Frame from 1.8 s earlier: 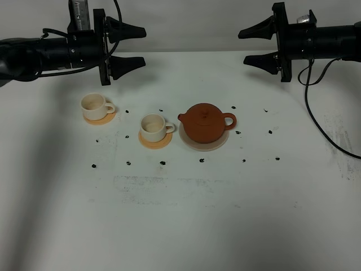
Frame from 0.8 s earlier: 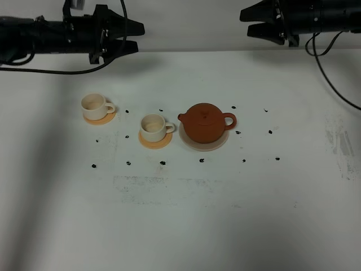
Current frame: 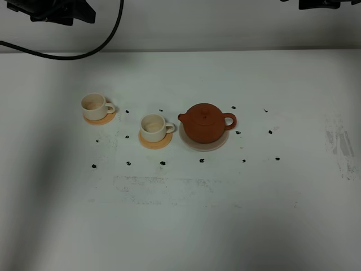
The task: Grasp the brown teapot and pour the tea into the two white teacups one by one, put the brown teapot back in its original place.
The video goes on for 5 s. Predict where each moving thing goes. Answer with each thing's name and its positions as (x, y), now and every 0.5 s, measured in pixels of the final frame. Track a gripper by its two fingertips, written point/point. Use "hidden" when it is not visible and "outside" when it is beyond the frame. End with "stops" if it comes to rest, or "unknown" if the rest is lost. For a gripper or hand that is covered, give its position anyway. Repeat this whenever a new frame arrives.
left gripper: (95, 18)/(73, 21) (61, 11)/(63, 29) (11, 34)/(16, 40) outside outside outside outside outside outside outside outside
right gripper: (281, 0)/(299, 5) (306, 1)/(329, 2) outside outside (261, 69)/(254, 78) (261, 73)/(253, 83) (260, 79)/(253, 89) (260, 85)/(253, 95) (261, 92)/(255, 103) (260, 91)/(254, 101) (234, 108)/(229, 121)

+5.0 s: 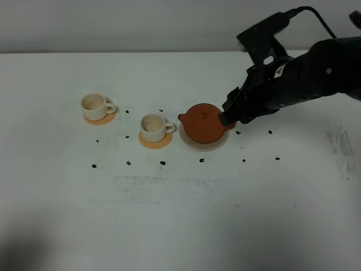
right gripper: (234, 109)/(229, 122) (235, 99)/(230, 110) (237, 89)/(231, 99) (235, 94)/(228, 103) (234, 101)/(227, 110) (234, 106)/(227, 114) (236, 112)/(229, 119) (237, 118)/(230, 125) (235, 117)/(228, 123) (245, 104)/(237, 113) (247, 121)/(241, 134)

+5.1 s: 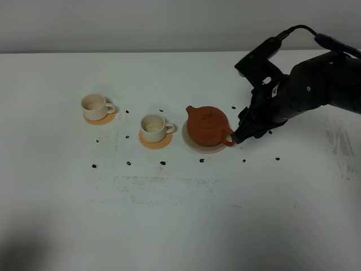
right gripper: (247, 125)/(241, 139) (235, 116)/(227, 128) (233, 121)/(223, 133) (232, 126)/(221, 137) (232, 129)/(221, 140) (232, 132)/(222, 143) (231, 133)/(224, 141) (229, 133)/(225, 138) (228, 132)/(224, 136) (232, 133)/(228, 138) (234, 134)/(230, 139)

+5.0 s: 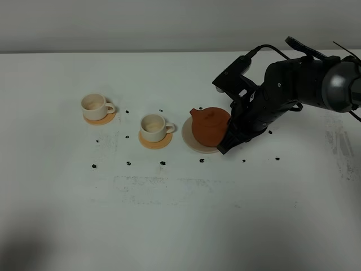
brown teapot: (213, 127) (205, 121) (197, 115) (190, 114) (187, 114) (184, 113) (183, 112) (185, 113) (186, 113) (184, 107) (184, 108)
right gripper: (235, 135)/(231, 139) (227, 129)/(223, 133) (219, 123)/(215, 127) (214, 119)/(211, 124) (211, 117)/(209, 122) (209, 114)/(207, 119) (209, 111)/(207, 116) (210, 111)/(209, 116) (211, 110)/(210, 115) (209, 103)/(209, 108) (209, 102)/(208, 108)

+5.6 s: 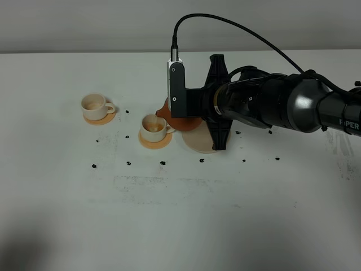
brown teapot: (184, 110) (183, 108) (183, 107) (183, 106) (184, 104) (185, 102) (185, 101) (184, 101) (182, 105) (178, 101) (155, 131)
right gripper: (208, 102)/(208, 107) (208, 100)/(208, 105) (207, 99)/(207, 104) (206, 97)/(207, 102) (206, 95)/(208, 100) (206, 92)/(208, 97) (206, 91)/(208, 96) (206, 90)/(208, 95) (206, 96)/(206, 101) (204, 97)/(204, 102) (183, 130)/(182, 136)

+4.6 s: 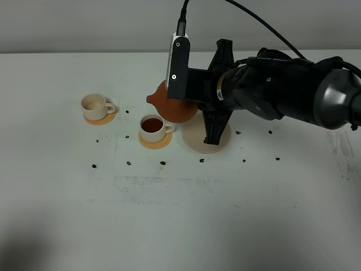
brown teapot: (177, 100) (151, 138) (149, 155) (145, 159) (133, 150) (122, 113) (111, 76) (113, 79) (116, 82) stops
right gripper: (204, 97)/(204, 102) (179, 138)/(177, 144) (175, 156)/(173, 161) (170, 161)/(168, 166) (158, 150)/(157, 155) (146, 112)/(145, 117) (134, 74)/(133, 79) (137, 75)/(136, 80) (139, 76)/(139, 81) (140, 75)/(141, 80) (139, 73)/(141, 78)

